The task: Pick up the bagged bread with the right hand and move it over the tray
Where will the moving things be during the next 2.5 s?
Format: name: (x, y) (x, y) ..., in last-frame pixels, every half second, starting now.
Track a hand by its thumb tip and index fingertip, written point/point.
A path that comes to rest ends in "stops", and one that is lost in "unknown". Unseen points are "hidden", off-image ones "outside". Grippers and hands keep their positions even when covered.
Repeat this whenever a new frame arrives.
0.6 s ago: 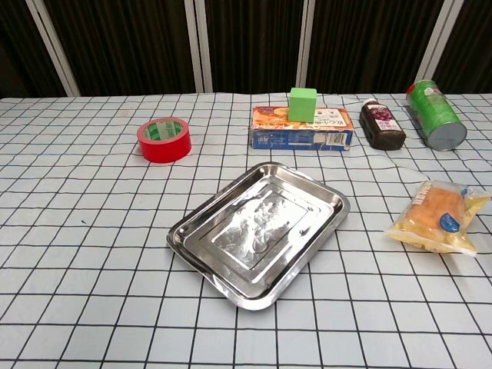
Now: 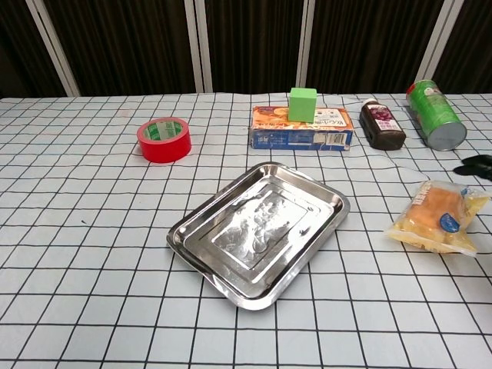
bagged bread: (438, 218) (438, 218) (437, 219) (407, 200) (288, 202) (250, 216)
right robot hand: (490, 248)/(454, 171) (441, 261)/(387, 189) (428, 245)/(405, 209) (399, 224)/(376, 191) (283, 222)/(261, 187) (250, 232)/(211, 174)

